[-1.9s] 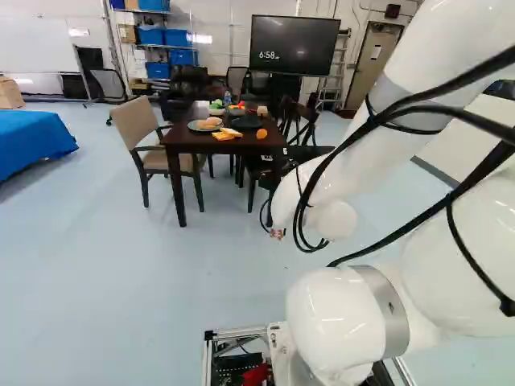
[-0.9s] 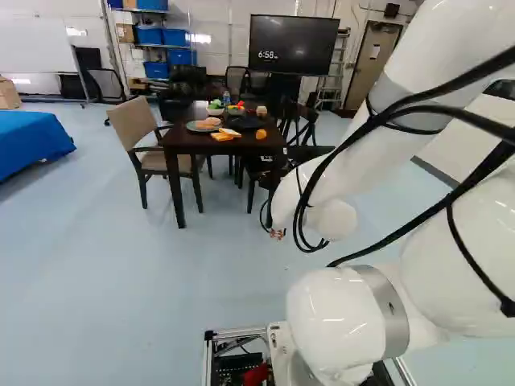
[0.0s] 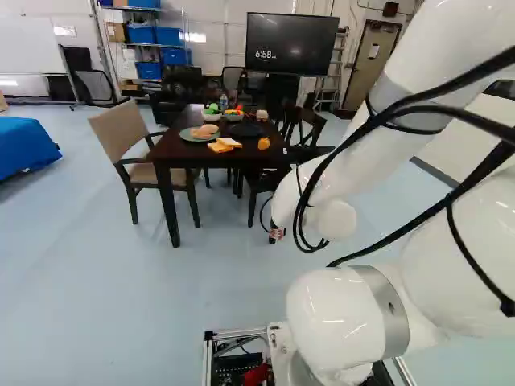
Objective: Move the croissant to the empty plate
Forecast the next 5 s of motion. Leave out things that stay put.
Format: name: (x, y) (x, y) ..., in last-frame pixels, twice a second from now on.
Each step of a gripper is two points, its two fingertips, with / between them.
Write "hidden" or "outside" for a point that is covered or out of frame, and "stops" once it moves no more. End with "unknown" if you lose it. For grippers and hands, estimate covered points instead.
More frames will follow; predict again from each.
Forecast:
golden-brown croissant: (264, 144) (267, 153) (271, 163) (274, 172) (282, 182) hidden hidden (287, 187) stops
robot's right gripper: (266, 177)/(301, 177) (266, 177)/(301, 177) (266, 177)/(301, 177) (266, 177)/(301, 177) (266, 177)/(301, 177) (266, 177)/(301, 177) (266, 172)/(300, 172) (273, 167)/(306, 169) (279, 168)/(312, 171) (278, 173)/(310, 175) (275, 176)/(308, 178)

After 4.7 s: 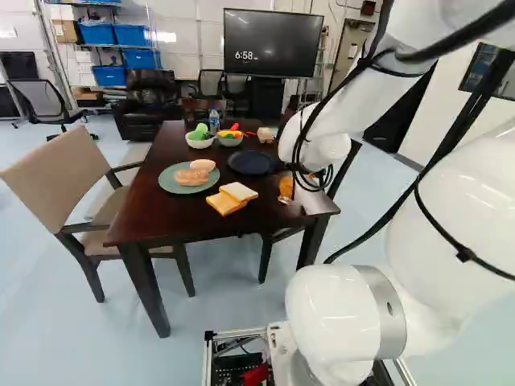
robot's right gripper: (277, 174)/(310, 176) (274, 177)/(307, 179) (272, 177)/(306, 179) (272, 177)/(306, 179) (271, 175)/(306, 177) (270, 181)/(304, 182) (268, 185)/(301, 187) (272, 185)/(304, 188) (274, 185)/(305, 187) (277, 187)/(301, 189) (279, 187)/(298, 189)

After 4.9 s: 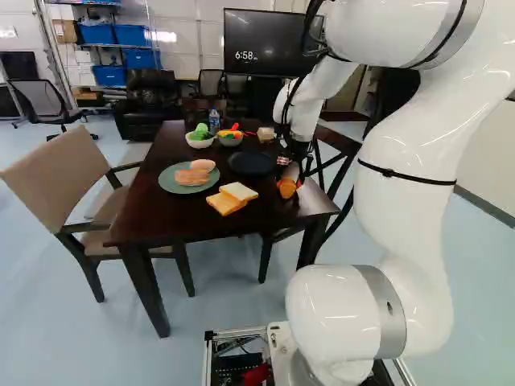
golden-brown croissant: (287, 187) (287, 187) (286, 186) (281, 179) (273, 168) (265, 159) (259, 155) (256, 155) (253, 156) (253, 158) (254, 160)
robot's right gripper: (279, 187)/(298, 188) (280, 187)/(297, 189) (280, 187)/(297, 189) (276, 180)/(293, 181) (267, 168)/(283, 168) (259, 159)/(274, 159) (253, 153)/(268, 154) (249, 153)/(263, 154) (249, 157)/(262, 157) stops

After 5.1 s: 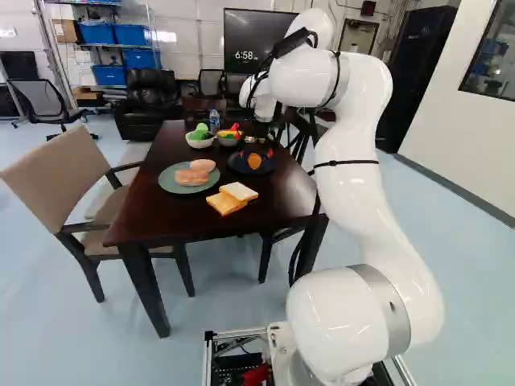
golden-brown croissant: (254, 161) (254, 161) (254, 161) (254, 161) (254, 161) (254, 161) (254, 158) (253, 154) (253, 150) stops
robot's right gripper: (245, 158)/(268, 158) (243, 156)/(269, 157) (244, 150)/(270, 151) (244, 145)/(272, 146) (245, 140)/(273, 141) stops

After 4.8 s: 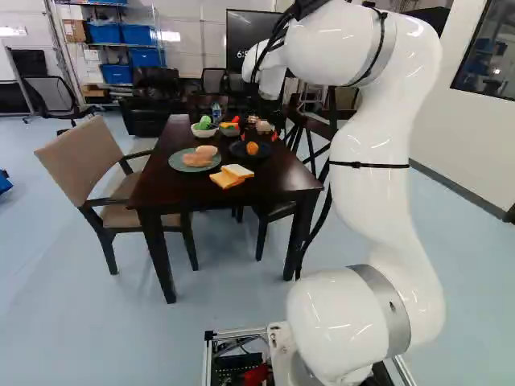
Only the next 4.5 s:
robot's right gripper: (245, 140)/(273, 141) (246, 141)/(274, 141) (247, 142)/(275, 143) (249, 144)/(277, 145) (251, 148)/(280, 149) (255, 155)/(285, 155) (259, 162)/(290, 162) (262, 168)/(295, 168) (264, 174)/(298, 173) (266, 177)/(300, 176)

